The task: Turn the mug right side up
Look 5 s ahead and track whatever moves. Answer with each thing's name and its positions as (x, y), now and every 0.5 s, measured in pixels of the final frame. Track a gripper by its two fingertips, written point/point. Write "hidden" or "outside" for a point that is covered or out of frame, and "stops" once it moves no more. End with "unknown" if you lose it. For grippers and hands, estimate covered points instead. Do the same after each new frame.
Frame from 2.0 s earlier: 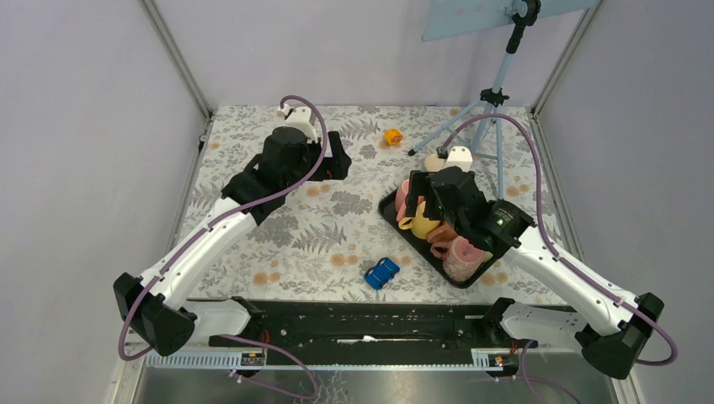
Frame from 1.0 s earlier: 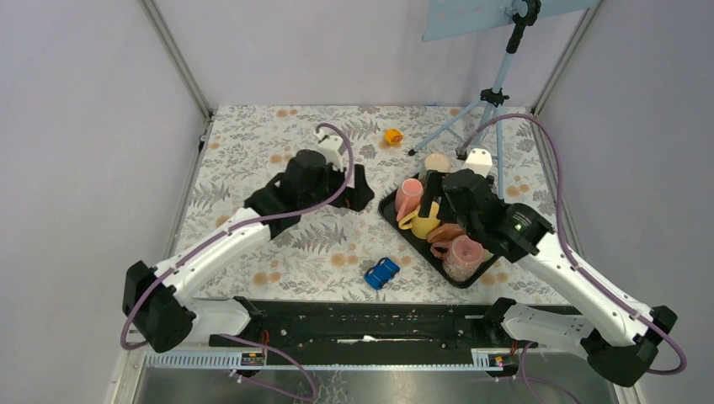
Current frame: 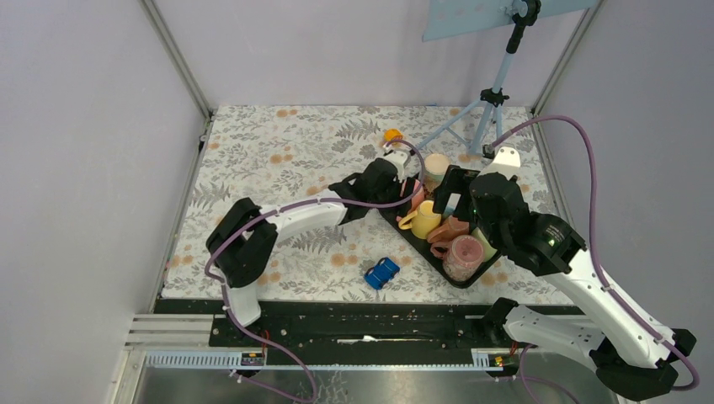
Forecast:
salmon pink mug: (413, 196) (415, 196) (414, 195) (413, 191) (411, 182) (393, 155) (376, 131) (379, 123) (381, 115) (374, 113) (365, 117)
robot's left gripper: (390, 197)/(410, 205) (393, 201)/(408, 207) (398, 206)/(406, 209) (399, 207)/(403, 209) (400, 192)/(404, 194) (378, 166)/(382, 167) (370, 141)/(372, 141) (376, 134)/(377, 133) (377, 133)/(378, 132) (373, 133)/(374, 132) (367, 140)/(369, 137)
robot's right gripper: (436, 190)/(473, 195) (437, 190)/(474, 195) (436, 190)/(474, 195) (434, 191)/(471, 195) (428, 190)/(465, 194) (405, 172)/(429, 180) (386, 165)/(397, 170) (378, 143)/(381, 149) (368, 145)/(368, 149) (365, 144)/(365, 146) (360, 149)/(361, 150)

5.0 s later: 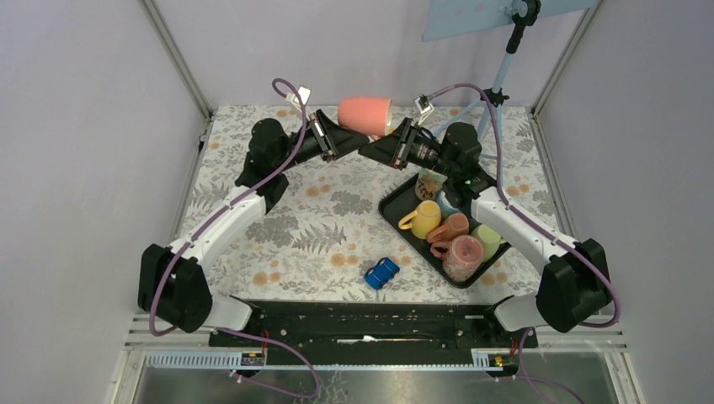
salmon pink mug: (365, 117) (368, 124) (365, 128) (362, 143) stops
robot's left gripper: (367, 140)/(369, 138) (351, 158)/(366, 154) (313, 174)/(339, 171) (304, 178)/(333, 178) (304, 179)/(332, 180) (305, 179)/(333, 180) (306, 180)/(334, 181) (323, 184)/(349, 190) (347, 190)/(374, 200) (378, 196)/(398, 212) (406, 199)/(415, 213)
robot's right gripper: (359, 149)/(360, 150) (363, 155)/(366, 156) (364, 156)/(368, 156) (365, 165)/(368, 164) (367, 171)/(371, 170) (369, 175)/(373, 174) (359, 168)/(376, 165) (358, 162)/(389, 158) (389, 171)/(424, 169) (422, 173)/(459, 176) (435, 171)/(472, 176)

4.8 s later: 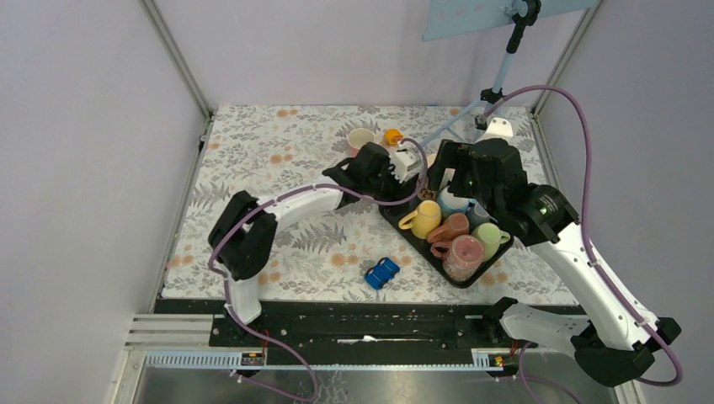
robot's left gripper: (397, 195)/(409, 210) (409, 200)/(417, 213) (409, 205)/(416, 218) (410, 214)/(417, 225) (414, 216)/(418, 224) (411, 224)/(415, 231) (412, 220)/(417, 229) (411, 217)/(417, 228) (411, 218)/(415, 226) (411, 219)/(413, 222) (407, 219)/(409, 222)

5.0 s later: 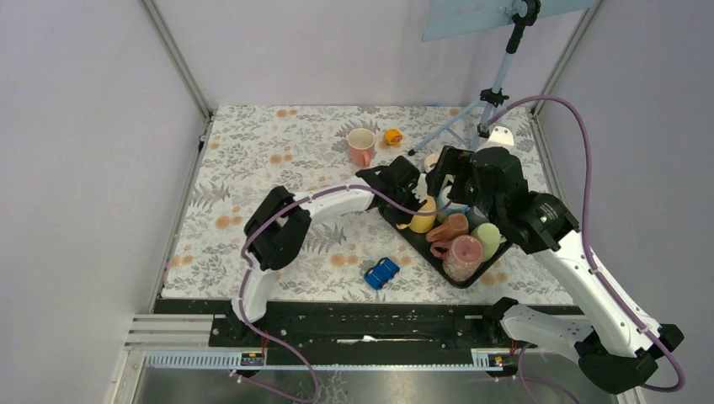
yellow mug: (421, 215) (413, 185) (402, 155) (398, 125) (400, 113) (400, 107) (400, 106) (399, 106) (395, 107) (384, 121) (371, 139)
robot's left gripper: (407, 219)/(409, 222) (405, 197)/(408, 200) (390, 168)/(393, 170) (390, 141)/(392, 142) (394, 128)/(396, 129) (395, 128)/(397, 129) (396, 126)/(397, 127) (396, 127)/(397, 128) (392, 129)/(394, 129) (372, 138)/(386, 146) (329, 147)/(355, 154)
robot's right gripper: (428, 176)/(464, 181) (423, 174)/(456, 177) (388, 190)/(412, 185) (388, 164)/(398, 163) (387, 148)/(388, 147) (388, 139)/(386, 138) (386, 139)/(385, 138) (385, 139)/(384, 139) (382, 140)/(381, 140) (378, 144)/(380, 145) (373, 159)/(378, 159)

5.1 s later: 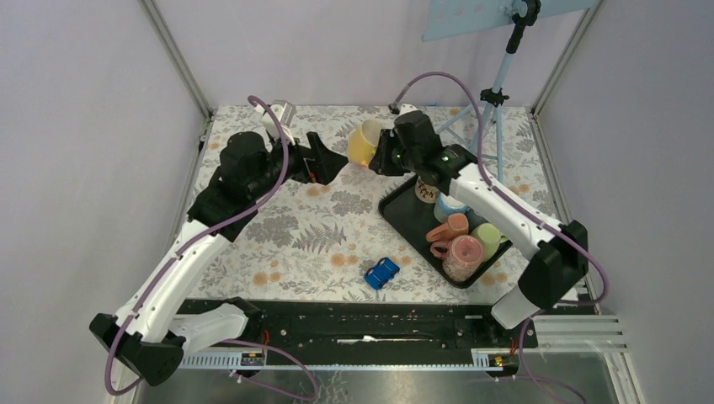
yellow mug: (367, 144) (364, 169) (358, 186) (346, 179) (339, 178) (341, 182) (346, 183) (350, 182) stops
robot's left gripper: (319, 152)/(347, 157) (310, 158)/(340, 162) (309, 205)/(334, 197) (343, 205)/(345, 202) (352, 193)/(352, 192) (351, 198)/(352, 198) (352, 203)/(352, 202) stops
robot's right gripper: (371, 165)/(376, 165) (369, 181)/(374, 180) (353, 170)/(358, 169) (342, 168)/(347, 167) (336, 173)/(340, 172) (338, 179)/(343, 178) (341, 184)/(346, 183) (341, 190)/(345, 189) (339, 192)/(343, 191) (337, 196)/(342, 194) (335, 201)/(347, 198)

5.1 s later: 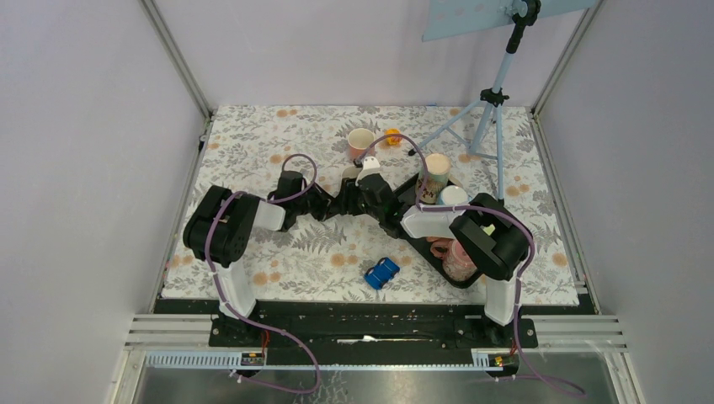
robot's left gripper: (348, 206)/(349, 206) (348, 206)/(348, 205) (345, 202)/(347, 199) (335, 203)/(341, 197) (337, 211)/(357, 203) (389, 201)/(413, 206) (423, 208)/(445, 223) (432, 215)/(447, 230) (440, 223)/(449, 235) (438, 230)/(444, 237) (440, 233)/(442, 237)
robot's right gripper: (335, 200)/(349, 198) (336, 201)/(355, 197) (337, 204)/(362, 201) (352, 206)/(382, 203) (376, 201)/(409, 202) (404, 180)/(438, 185) (423, 168)/(457, 174) (432, 170)/(466, 176) stops

